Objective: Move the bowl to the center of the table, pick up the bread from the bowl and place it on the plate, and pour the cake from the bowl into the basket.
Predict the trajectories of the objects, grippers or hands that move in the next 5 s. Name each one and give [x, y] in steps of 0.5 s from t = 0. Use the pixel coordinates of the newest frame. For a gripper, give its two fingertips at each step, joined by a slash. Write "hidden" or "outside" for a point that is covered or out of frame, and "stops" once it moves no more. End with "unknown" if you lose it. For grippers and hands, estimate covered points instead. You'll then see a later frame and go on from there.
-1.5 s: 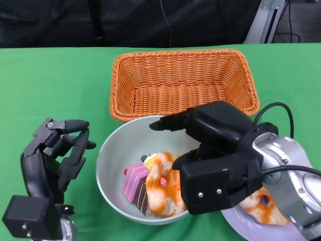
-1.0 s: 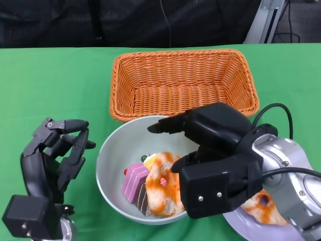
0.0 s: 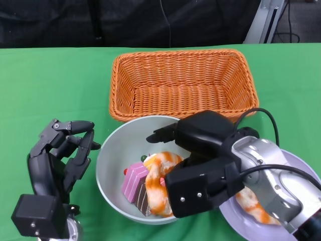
ring-shaped bread: [172, 185] [172, 184] [172, 183] [172, 183] [172, 182] [171, 182] [172, 182] [174, 177] [176, 173] [176, 160] [174, 151]
yellow cake slice: [155, 164] [156, 164] [157, 164] [157, 164] [156, 164] hidden hidden hidden [156, 163] [151, 159] [149, 158]
right gripper: [168, 177]/[147, 139] [167, 177]/[146, 142] [166, 178]/[145, 146] [166, 178]/[145, 151] [162, 178]/[143, 154] [160, 176]/[138, 156] [160, 176]/[140, 159] [162, 169]/[143, 153] [164, 162]/[145, 148] [166, 147]/[147, 134] [167, 137]/[148, 124]

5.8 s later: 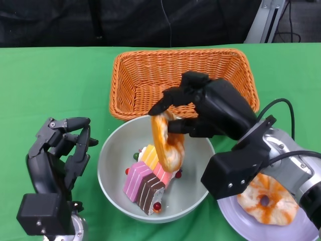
ring-shaped bread: [168, 141] [170, 130] [184, 121] [204, 113] [224, 105] [244, 114] [265, 134] [283, 154] [286, 179] [284, 196] [281, 190]
left gripper: [89, 126]/[90, 120] [88, 126]/[89, 120] [85, 126]/[85, 121] [80, 126]/[81, 121] [76, 126]/[76, 121] [74, 126]/[74, 121] [73, 126]/[73, 121] [72, 126]/[72, 121] stops
right gripper: [168, 127]/[149, 113] [174, 117]/[155, 101] [192, 109]/[176, 91] [219, 104]/[207, 82] [246, 98]/[237, 73] [269, 107]/[260, 82] [289, 127]/[279, 103] [305, 145]/[293, 123] [303, 166]/[286, 148] [291, 182]/[273, 167] [287, 179]/[267, 163]

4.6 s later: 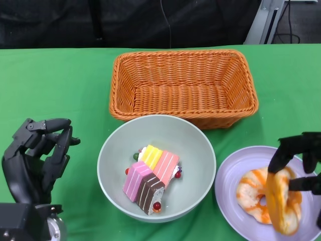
ring-shaped bread: [283, 199] [281, 188] [278, 177] [276, 172] [273, 179] [268, 183] [260, 186] [246, 192] [238, 194] stops
left gripper: [71, 127]/[70, 122] [71, 127]/[70, 122] [71, 127]/[71, 122] [71, 127]/[71, 122] [72, 128]/[72, 123] [72, 128]/[72, 123] [73, 128]/[73, 123] [74, 129]/[74, 124] [75, 130]/[75, 125] [77, 131]/[79, 126] [79, 132]/[82, 124]
right gripper: [288, 185]/[270, 170] [286, 177]/[266, 162] [284, 170]/[262, 153] [282, 165]/[257, 147] [273, 165]/[248, 142] [263, 169]/[246, 141] [262, 170]/[244, 139] [261, 166]/[243, 133] [260, 154]/[243, 121] [265, 130]/[253, 91] [276, 119]/[269, 93]

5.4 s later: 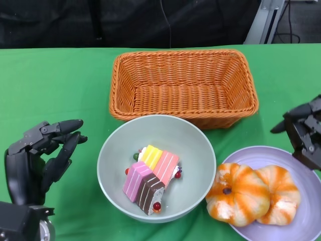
left gripper: [79, 133]/[83, 122] [89, 148]/[92, 129] [96, 162]/[101, 137] [84, 180]/[94, 147] [88, 187]/[104, 154] [96, 197]/[117, 170] [98, 202]/[120, 186] [99, 205]/[122, 200] [106, 204]/[130, 198] [110, 205]/[136, 195] [108, 212]/[135, 200]
right gripper: [286, 119]/[283, 116] [285, 122]/[282, 118] [284, 124]/[281, 119] [282, 126]/[279, 121] [282, 125]/[279, 120] [281, 124]/[279, 119] [279, 124]/[277, 119] stops

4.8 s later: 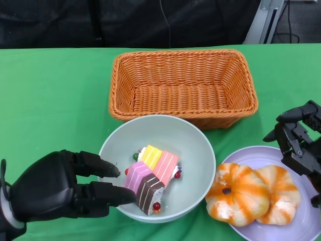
pale green bowl: [157, 168] [157, 168] [157, 168] [157, 168] [157, 168] [154, 168] [150, 166] [156, 168] [158, 168] stops
left gripper: [108, 209]/[135, 198] [107, 215]/[134, 204] [113, 212]/[140, 196] [114, 213]/[142, 196] [113, 212]/[141, 197] [110, 212]/[138, 199] [107, 217]/[133, 205] [113, 213]/[139, 202] [115, 210]/[140, 200] [120, 213]/[143, 203] [125, 216]/[148, 206]

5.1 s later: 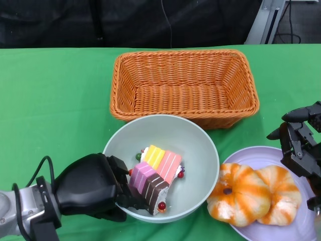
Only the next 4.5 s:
pale green bowl: [160, 168] [164, 168] [166, 166] [167, 164] [169, 155] [171, 147] [171, 128] [171, 118] [177, 98] [182, 81]
pink cake slice: [142, 181] [145, 180] [146, 179] [147, 177] [148, 170] [150, 163] [152, 146] [152, 138] [159, 119] [164, 104]
chocolate cake slice: [155, 194] [158, 193] [160, 191] [160, 189] [162, 182] [164, 175] [167, 157] [168, 147] [175, 127] [181, 111]
yellow cake slice: [152, 159] [155, 158] [155, 157] [155, 155] [159, 147] [162, 139] [164, 121] [165, 113] [170, 95] [174, 80]
salmon cake slice: [169, 169] [172, 168] [172, 168] [172, 166] [176, 158] [181, 150] [183, 132] [183, 123] [189, 103] [194, 88]
left gripper: [126, 217]/[148, 206] [130, 215]/[143, 209] [132, 212]/[142, 203] [132, 211]/[142, 201] [133, 205]/[143, 196] [133, 199]/[143, 190] [138, 184]/[143, 174] [139, 174]/[144, 163] [149, 156]/[153, 142] [156, 141]/[160, 126]
right gripper: [283, 123]/[282, 118] [283, 123]/[282, 118] [283, 123]/[282, 118] [283, 123]/[283, 118] [284, 123]/[283, 118] [284, 124]/[283, 118] [283, 126]/[282, 121] [281, 126]/[280, 121] [278, 127]/[278, 122] [275, 128]/[275, 123]

